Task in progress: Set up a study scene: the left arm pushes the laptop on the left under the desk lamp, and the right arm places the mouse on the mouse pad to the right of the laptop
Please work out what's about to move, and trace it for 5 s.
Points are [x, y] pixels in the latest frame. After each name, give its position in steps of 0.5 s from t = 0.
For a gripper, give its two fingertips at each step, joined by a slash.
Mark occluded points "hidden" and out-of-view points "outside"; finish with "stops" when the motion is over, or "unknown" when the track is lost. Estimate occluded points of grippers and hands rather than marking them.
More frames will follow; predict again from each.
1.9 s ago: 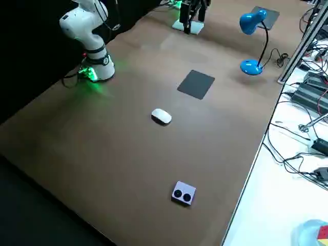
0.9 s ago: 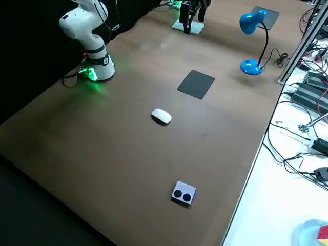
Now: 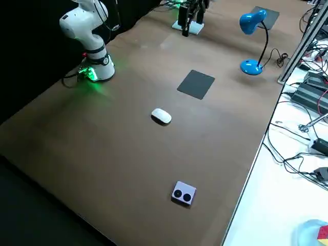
white computer mouse: [161, 116] [161, 116] [161, 116] [161, 116] [161, 116] [163, 115] [171, 110] [179, 104] [186, 99] [191, 92] [196, 86]
silver laptop: [263, 17] [263, 17] [263, 17] [263, 17] [263, 17] [263, 17] [263, 17] [263, 17] [262, 19] [261, 22] [259, 26]
left gripper: [186, 36]/[200, 24] [177, 64]/[191, 51] [168, 91]/[182, 78] [164, 104]/[176, 91] [160, 114]/[171, 103] [159, 121]/[169, 111] [167, 115]/[176, 105] [174, 109]/[184, 100] [181, 103]/[190, 94] [187, 96]/[195, 88] [192, 90]/[201, 81]
right gripper: outside outside outside outside outside [263, 8]/[274, 11] [263, 8]/[274, 11] [263, 8]/[274, 11] [262, 9]/[273, 12] [261, 12]/[272, 15] [260, 15]/[271, 18]

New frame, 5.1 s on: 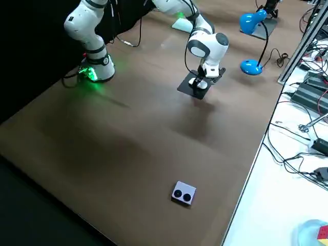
silver laptop: [259, 27] [255, 31] [251, 35] [245, 40] [240, 45] [235, 50] [231, 53] [228, 56] [226, 58] stops
left gripper: [194, 88]/[202, 79] [196, 84]/[206, 74] [198, 79]/[210, 68] [193, 68]/[205, 55] [189, 56]/[201, 43] [184, 47]/[197, 34] [181, 44]/[194, 30] [177, 40]/[191, 27] [175, 38]/[188, 25] stops
right gripper: [260, 16]/[271, 19] [257, 20]/[268, 23] [253, 24]/[264, 28] [247, 28]/[259, 32] [241, 32]/[253, 36] [236, 36]/[248, 39] [234, 38]/[245, 42] [231, 41]/[242, 45] [229, 43]/[240, 46] [229, 44]/[240, 47] [234, 38]/[245, 41]

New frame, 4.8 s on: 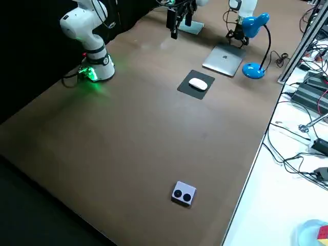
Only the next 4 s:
right gripper: [230, 44]/[240, 48] [240, 28]/[252, 31] outside outside outside outside outside outside outside

